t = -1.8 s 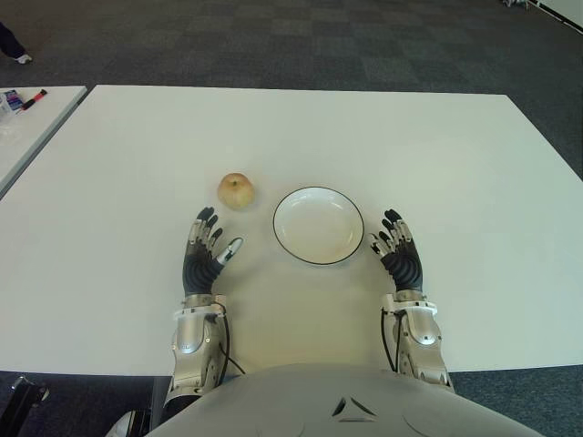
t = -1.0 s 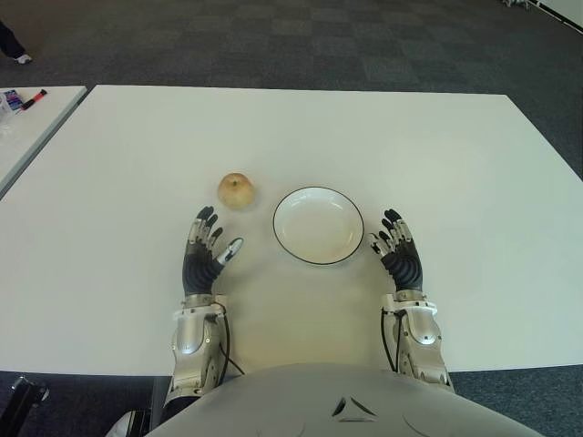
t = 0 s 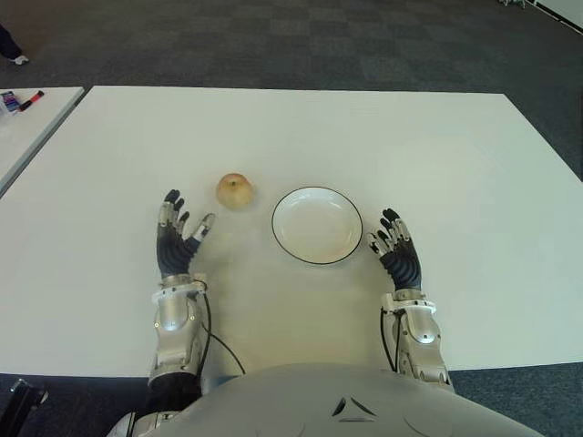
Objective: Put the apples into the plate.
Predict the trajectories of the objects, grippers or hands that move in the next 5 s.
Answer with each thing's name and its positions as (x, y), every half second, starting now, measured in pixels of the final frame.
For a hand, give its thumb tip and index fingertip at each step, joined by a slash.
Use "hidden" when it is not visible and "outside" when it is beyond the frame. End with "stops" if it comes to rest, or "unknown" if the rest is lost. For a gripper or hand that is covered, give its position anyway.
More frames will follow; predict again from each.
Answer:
left robot hand: (212, 215)/(177, 191) (213, 208)/(180, 183) (214, 200)/(183, 176) (218, 192)/(190, 166) (228, 184)/(204, 154) (232, 178)/(213, 147) (238, 175)/(224, 144) (247, 172)/(238, 143) (252, 174)/(244, 146) (257, 176)/(251, 148) (260, 178)/(253, 150)

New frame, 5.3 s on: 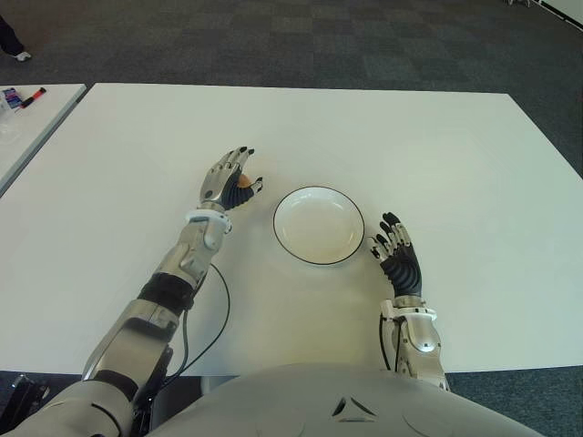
left robot hand: (261, 178)/(253, 150) (257, 183)/(249, 156) (255, 186)/(247, 158) (255, 186)/(247, 159) (254, 188)/(246, 161) (254, 189)/(246, 164) stops

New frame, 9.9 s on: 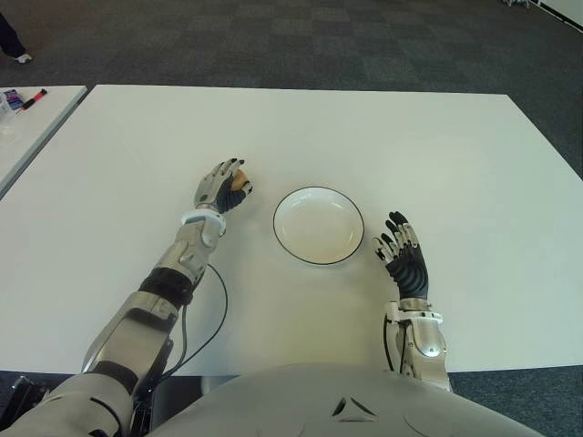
left robot hand: (249, 182)/(243, 161) (249, 181)/(243, 161) (248, 180)/(243, 161) (246, 179)/(244, 160) (244, 177)/(245, 159) (240, 175)/(245, 158) (239, 173)/(246, 158) (239, 171)/(247, 162) (238, 170)/(246, 174) (235, 168)/(246, 172) (230, 170)/(240, 168)
right robot hand: (374, 239)/(392, 213) (374, 239)/(390, 213) (376, 239)/(392, 214) (378, 238)/(393, 214) (381, 236)/(396, 214) (384, 236)/(398, 215) (387, 235)/(400, 215) stops

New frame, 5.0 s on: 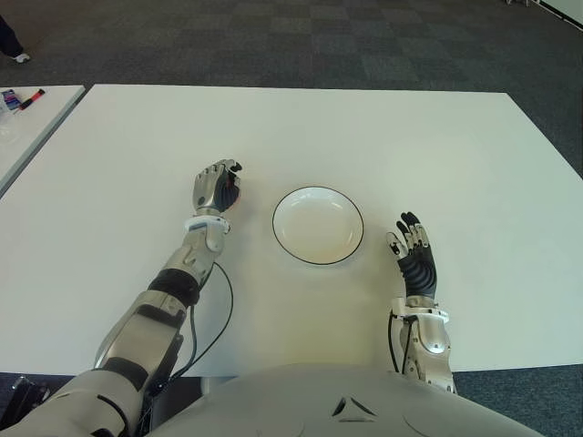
left robot hand: (230, 170)/(240, 168) (231, 172)/(236, 159) (232, 174)/(231, 149) (232, 175)/(230, 149) (236, 178)/(234, 153) (238, 182)/(234, 158) (239, 186)/(233, 162) (238, 187)/(232, 164) (236, 188)/(231, 164) (239, 188)/(234, 165) (246, 184)/(242, 162)

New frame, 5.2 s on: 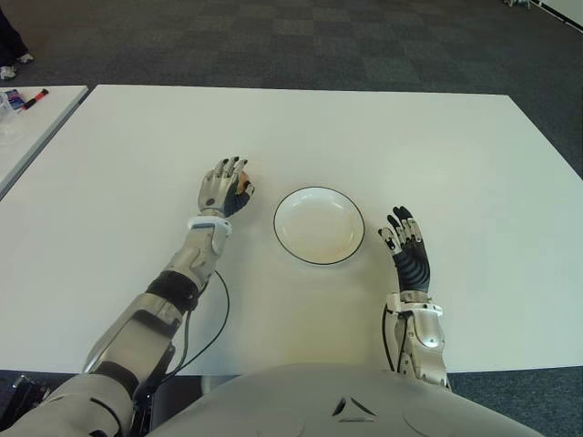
left robot hand: (249, 182)/(246, 161) (250, 181)/(247, 161) (251, 180)/(248, 161) (252, 180)/(249, 161) (253, 180)/(251, 161) (255, 178)/(253, 160) (256, 178)/(254, 161) stops
right robot hand: (380, 230)/(395, 208) (379, 230)/(395, 208) (379, 230)/(395, 208) (380, 230)/(396, 208) (381, 230)/(398, 208) (382, 229)/(401, 207) (384, 229)/(403, 207) (385, 228)/(404, 206) stops

